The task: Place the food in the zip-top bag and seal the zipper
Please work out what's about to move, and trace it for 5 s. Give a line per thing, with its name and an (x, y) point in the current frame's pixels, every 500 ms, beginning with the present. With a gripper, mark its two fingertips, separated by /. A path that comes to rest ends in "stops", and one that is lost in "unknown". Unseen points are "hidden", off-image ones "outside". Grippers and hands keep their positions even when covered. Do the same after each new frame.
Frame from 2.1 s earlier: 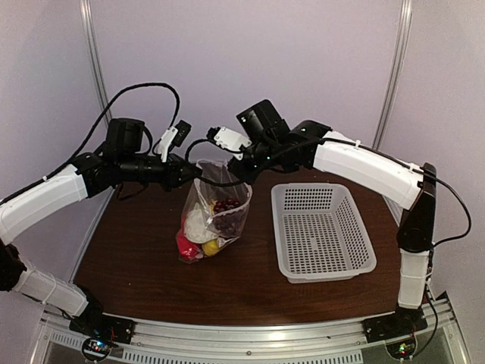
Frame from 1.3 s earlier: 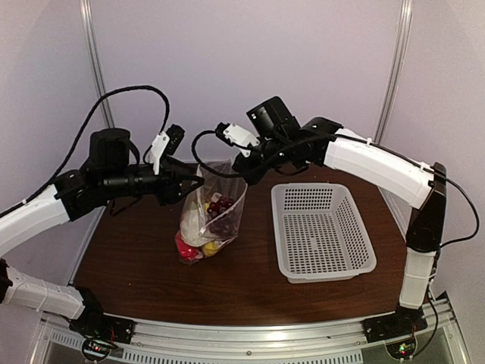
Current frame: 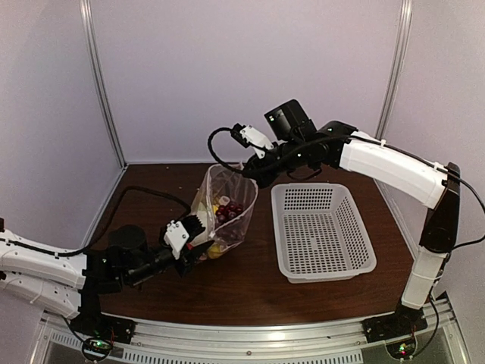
clear zip-top bag of toy food: (221, 212) (222, 212) (217, 212) (218, 215) (219, 218) (220, 223) (222, 228) (218, 230) (209, 231) (208, 233) (208, 236)
white perforated plastic basket: (321, 231) (321, 231) (321, 231) (321, 231) (322, 230) (324, 222) (327, 215) stops
robot's left gripper: (205, 230)/(213, 241) (212, 231)/(214, 234) (194, 218)/(194, 218) (191, 221)/(191, 221) (189, 221)/(189, 221) (191, 224)/(191, 224) (209, 225)/(209, 225) (195, 227)/(195, 227) (170, 217)/(170, 217) stops
robot's right gripper: (245, 173)/(245, 173) (245, 173)/(245, 173) (250, 169)/(257, 163) (337, 182)/(350, 175) (353, 210)/(360, 207) (344, 196)/(347, 196) (339, 175)/(350, 171) (304, 196)/(305, 185) (263, 204)/(259, 191) (280, 223)/(276, 206) (271, 236)/(266, 219)

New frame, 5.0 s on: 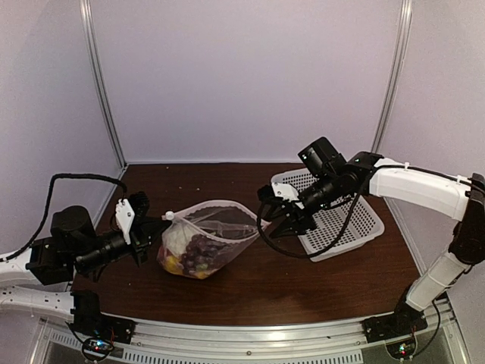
clear zip-top bag of toy food: (208, 236) (209, 234) (220, 225) (243, 228) (247, 237) (248, 241) (251, 239) (251, 239) (250, 239) stops
robot's left gripper: (170, 220)/(170, 220) (173, 220)/(173, 220) (174, 207)/(174, 207) (197, 208)/(197, 208) (208, 212)/(208, 212) (211, 213)/(211, 213) (210, 211)/(210, 211) (209, 209)/(209, 209) (208, 209)/(208, 209) (207, 209)/(207, 209) (210, 211)/(211, 213)
robot's right gripper: (270, 237)/(266, 220) (265, 228)/(263, 221) (278, 206)/(278, 205) (298, 198)/(298, 198) (274, 196)/(270, 175) (215, 206)/(216, 186) (206, 205)/(210, 188) (207, 204)/(208, 196) (208, 204)/(208, 199) (207, 207)/(207, 205) (209, 209)/(209, 207)

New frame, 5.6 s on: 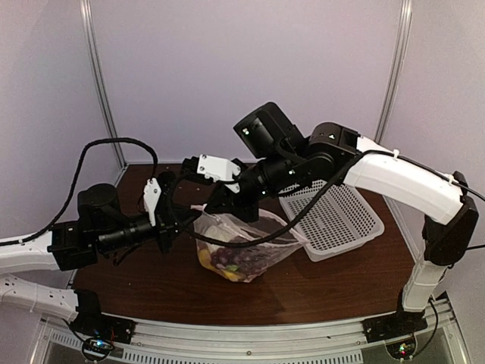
clear zip-top bag of toy food: (244, 242) (237, 237) (235, 232) (233, 230) (233, 229) (233, 229) (232, 228) (230, 223) (223, 190) (222, 195) (226, 236)
robot's left gripper: (199, 210)/(199, 210) (193, 209)/(193, 209) (191, 202)/(191, 202) (190, 200)/(190, 200) (190, 200)/(190, 200) (191, 201)/(191, 201) (190, 200)/(190, 200) (191, 199)/(191, 199) (188, 147)/(188, 147) (194, 185)/(198, 187) (158, 165)/(172, 173)
robot's right gripper: (209, 208)/(210, 206) (232, 208)/(233, 206) (263, 200)/(264, 198) (283, 198)/(284, 197) (288, 200)/(289, 198) (291, 201)/(291, 199) (291, 201)/(291, 199) (290, 199)/(290, 197) (257, 150)/(257, 149) (263, 201)/(265, 193) (278, 193)/(280, 175)

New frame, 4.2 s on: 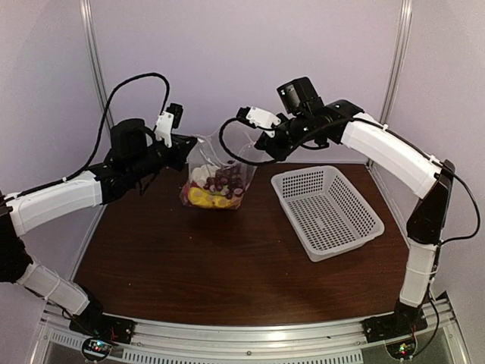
clear zip-top bag of toy food: (220, 171) (223, 212) (226, 240) (226, 240) (226, 240) (226, 236) (225, 233) (221, 233) (215, 227) (198, 221) (187, 223)
robot's left gripper: (196, 141)/(196, 141) (178, 195)/(189, 202) (172, 184)/(182, 195) (191, 240)/(202, 253) (192, 275)/(207, 289) (191, 282)/(206, 280) (216, 281)/(216, 281) (218, 219)/(218, 219) (203, 200)/(203, 200) (192, 186)/(192, 186) (183, 185)/(183, 185)
robot's right gripper: (258, 147)/(259, 145) (264, 215)/(266, 199) (285, 203)/(288, 186) (287, 240)/(290, 227) (288, 241)/(290, 228) (288, 238)/(290, 224) (292, 236)/(294, 221) (300, 250)/(297, 228) (287, 262)/(284, 238) (269, 259)/(269, 239) (269, 228)/(272, 210)

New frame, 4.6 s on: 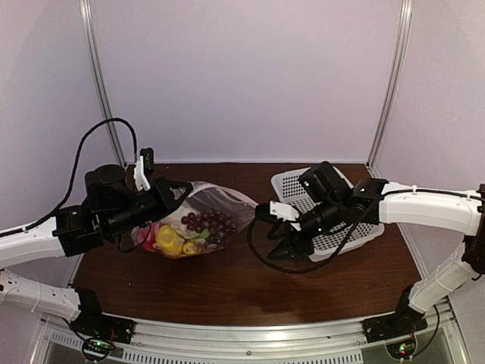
clear zip-top bag of toy food: (193, 220) (186, 224) (180, 228) (175, 230) (173, 231) (175, 232) (182, 234) (197, 253) (219, 288) stops
robot's left gripper: (191, 186)/(191, 186) (183, 185)/(183, 185) (178, 189)/(178, 189) (174, 190)/(174, 190) (172, 190)/(172, 190) (171, 190)/(171, 190) (162, 191)/(164, 189) (167, 200)/(171, 199) (226, 210)/(240, 227) (284, 308)/(285, 333) (285, 304)/(283, 324)
robot's right gripper: (268, 258)/(269, 238) (265, 229)/(268, 211) (242, 223)/(244, 210) (232, 213)/(235, 205) (231, 207)/(234, 198) (233, 208)/(233, 207) (240, 203)/(240, 203) (260, 190)/(260, 188) (274, 210)/(275, 202) (314, 193)/(318, 185) (316, 190)/(321, 182)

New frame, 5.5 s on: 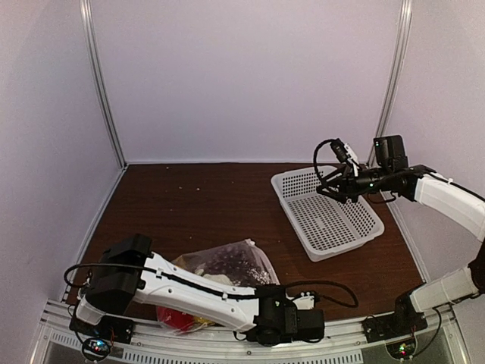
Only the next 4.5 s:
clear zip-top bag of toy food: (217, 286) (235, 269) (234, 269) (233, 269) (230, 268) (238, 250) (246, 234) (247, 237) (250, 239) (251, 240)
robot's left gripper: (272, 289)/(272, 290) (276, 217)/(276, 217) (252, 222)/(252, 222) (242, 225)/(242, 225) (233, 223)/(233, 223) (213, 203)/(216, 207) (220, 177)/(236, 199) (277, 190)/(288, 211) (290, 188)/(295, 201) (300, 193)/(301, 196)
robot's right gripper: (318, 189)/(322, 182) (331, 188)/(334, 178) (331, 217)/(329, 205) (297, 237)/(292, 223) (293, 236)/(292, 233) (295, 212)/(295, 212) (290, 196)/(290, 195) (301, 199)/(301, 199) (305, 202)/(305, 202) (306, 204)/(306, 204)

